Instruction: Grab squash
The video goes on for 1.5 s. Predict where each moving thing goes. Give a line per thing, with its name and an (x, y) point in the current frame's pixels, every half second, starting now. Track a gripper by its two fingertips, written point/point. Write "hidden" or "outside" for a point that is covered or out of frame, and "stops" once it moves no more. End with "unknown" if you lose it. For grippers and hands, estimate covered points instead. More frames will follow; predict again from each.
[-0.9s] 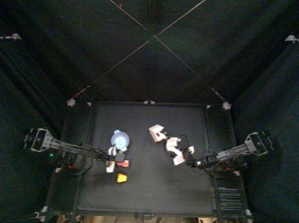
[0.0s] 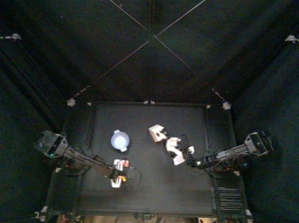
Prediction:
left gripper: (121, 182)/(123, 166) (121, 182)/(122, 171) (121, 181)/(122, 172) (121, 178)/(122, 170)

